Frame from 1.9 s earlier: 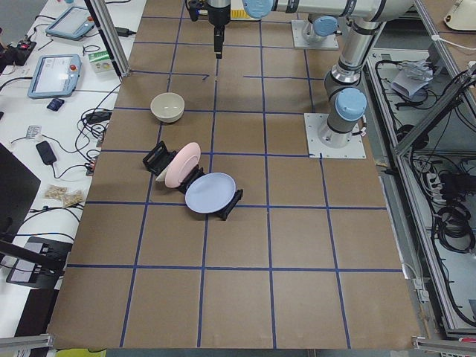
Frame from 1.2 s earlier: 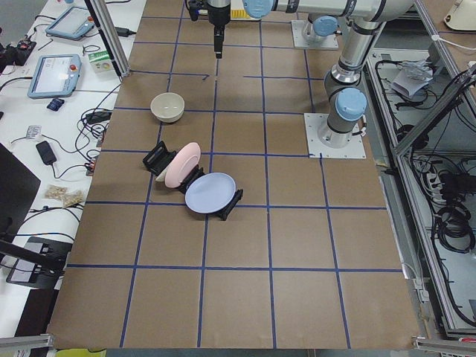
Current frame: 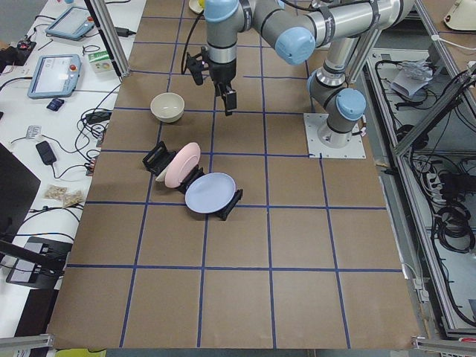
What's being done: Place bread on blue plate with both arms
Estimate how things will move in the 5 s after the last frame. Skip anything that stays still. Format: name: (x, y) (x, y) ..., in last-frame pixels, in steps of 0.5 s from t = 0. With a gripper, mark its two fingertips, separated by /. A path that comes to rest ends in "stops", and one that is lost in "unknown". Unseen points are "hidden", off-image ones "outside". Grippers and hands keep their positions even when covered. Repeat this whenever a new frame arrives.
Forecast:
blue plate: (210, 193) (210, 193) (210, 193) (210, 193) (211, 193) (213, 191) (215, 190) (220, 181) (231, 160) (233, 125) (232, 85)
left gripper: (228, 115)/(233, 110) (229, 156)/(235, 150) (231, 196)/(237, 190) (232, 217)/(239, 211) (233, 216)/(239, 211) (233, 212)/(238, 208) (233, 208)/(237, 205) (236, 198)/(239, 196) (245, 178)/(248, 176) (242, 142)/(245, 140) (235, 100)/(238, 99)

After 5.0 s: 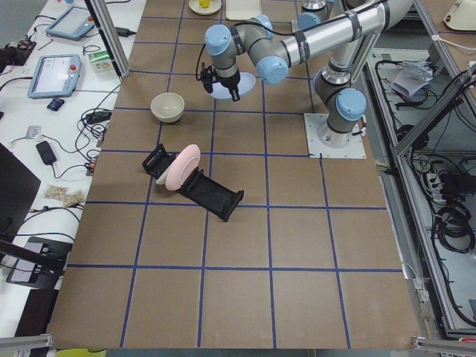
blue plate: (232, 86) (228, 77) (226, 71) stops
yellow ridged bread: hidden hidden (223, 11) (224, 30) (225, 47) (225, 56) (225, 64) (225, 72) stops
left gripper: (235, 100)/(238, 99) (233, 91)/(236, 90) (230, 84)/(232, 82) (222, 80)/(224, 77) (216, 76)/(217, 72) (219, 67)/(219, 64) (221, 59)/(222, 56) (224, 52)/(224, 49) (224, 54)/(224, 51) stops
right gripper: outside outside (220, 11)/(220, 8) (221, 31)/(221, 27) (222, 49)/(222, 45) (222, 57)/(221, 53) (222, 66)/(221, 62) (221, 72)/(221, 68) (217, 58)/(217, 53) (219, 39)/(219, 36) (220, 26)/(220, 23)

